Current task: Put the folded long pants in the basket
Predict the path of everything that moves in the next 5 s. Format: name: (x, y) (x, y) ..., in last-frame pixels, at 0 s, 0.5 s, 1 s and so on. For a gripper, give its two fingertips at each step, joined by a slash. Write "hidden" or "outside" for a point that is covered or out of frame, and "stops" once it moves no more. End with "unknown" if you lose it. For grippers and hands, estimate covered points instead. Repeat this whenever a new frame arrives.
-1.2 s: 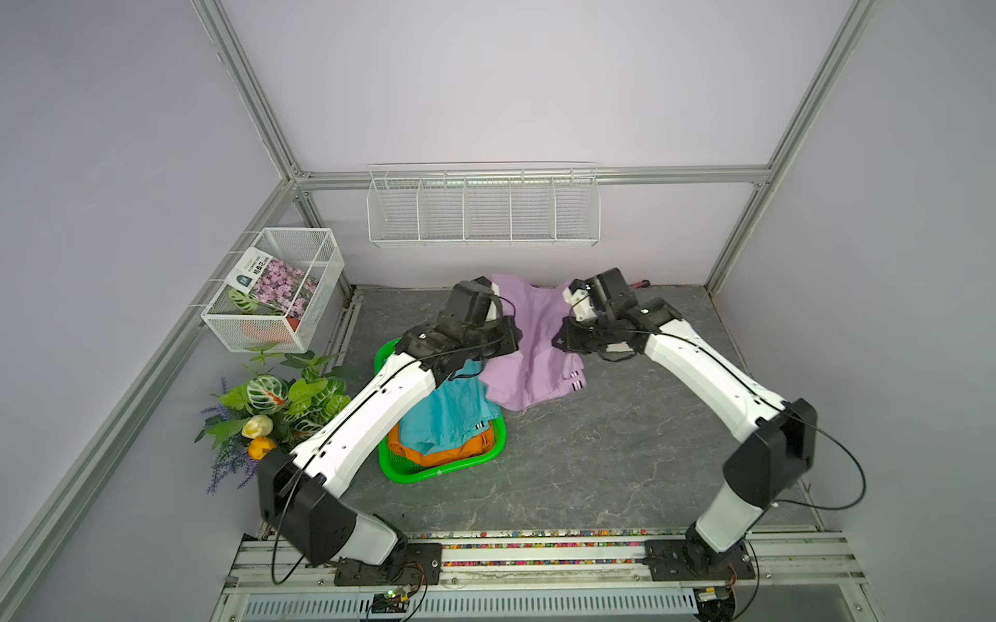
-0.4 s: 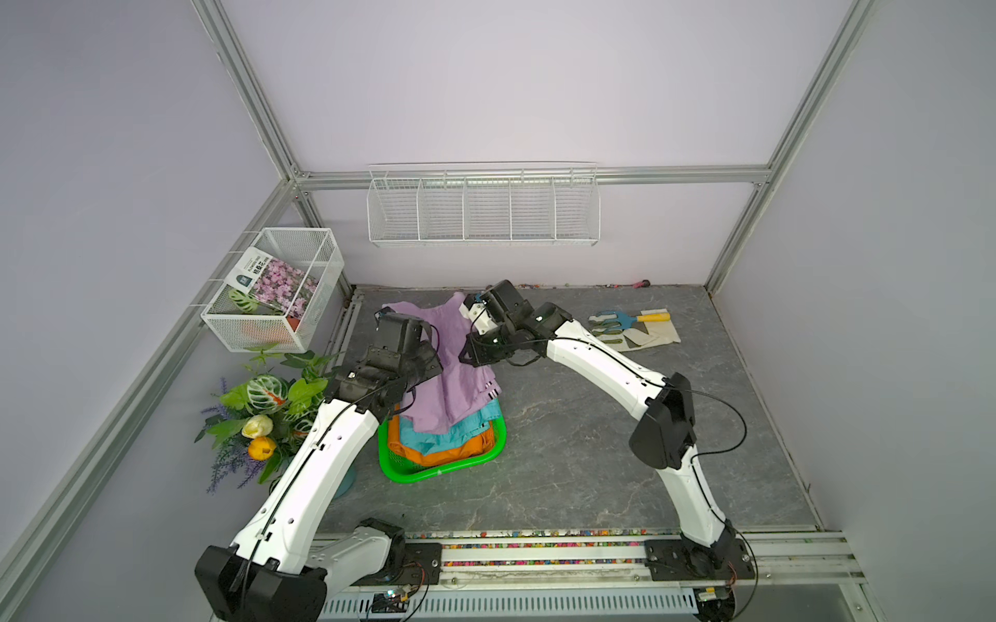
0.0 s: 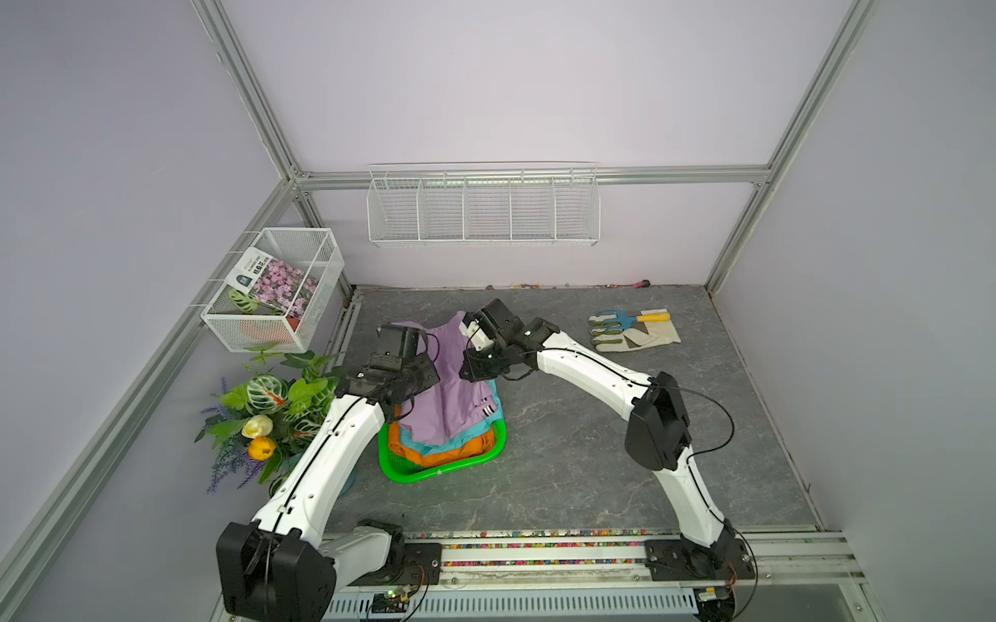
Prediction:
folded purple pants: (444, 383) (445, 386) (440, 389) (439, 387) (441, 388) (444, 387) (444, 387) (444, 386) (453, 383) (500, 369) (535, 362)
green plastic basket: (440, 406) (440, 406) (440, 406) (440, 406) (441, 406) (442, 404) (442, 404) (442, 404) (448, 402) (497, 390) (533, 383)
left gripper: (391, 330)/(395, 327) (388, 325)/(397, 322) (372, 295)/(386, 291) (394, 336)/(405, 333) (421, 340)/(431, 337) (425, 336)/(436, 334) (410, 301)/(428, 300) (412, 291)/(433, 292) (404, 298)/(427, 296) (409, 298)/(432, 297) (428, 295)/(449, 296)
right gripper: (461, 322)/(465, 317) (462, 322)/(468, 316) (486, 289)/(496, 278) (458, 317)/(468, 306) (468, 333)/(474, 326) (472, 331)/(479, 323) (500, 315)/(512, 304) (498, 340)/(510, 330) (500, 344)/(511, 335) (553, 341)/(563, 334) (590, 331)/(602, 323)

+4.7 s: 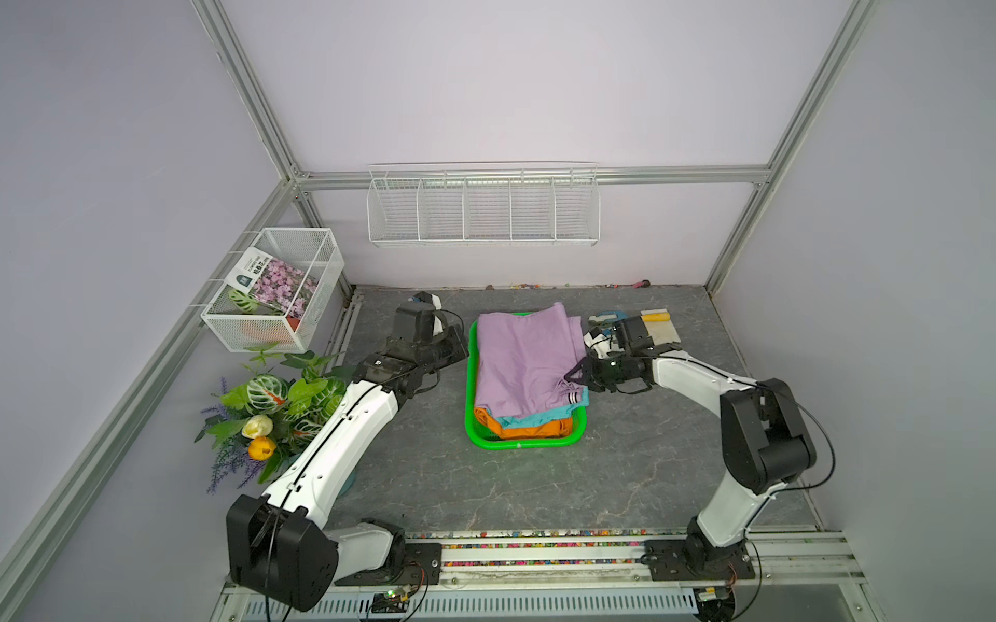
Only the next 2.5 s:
left gripper: (416, 297)/(437, 297) (436, 294)/(458, 295) (417, 306)/(436, 306) (407, 315)/(425, 314) (396, 331)/(413, 329) (380, 351)/(397, 349)
right gripper: (584, 339)/(593, 333) (595, 325)/(608, 317) (685, 306)/(699, 300) (679, 335)/(695, 333) (671, 348)/(689, 348) (668, 348)/(686, 348)

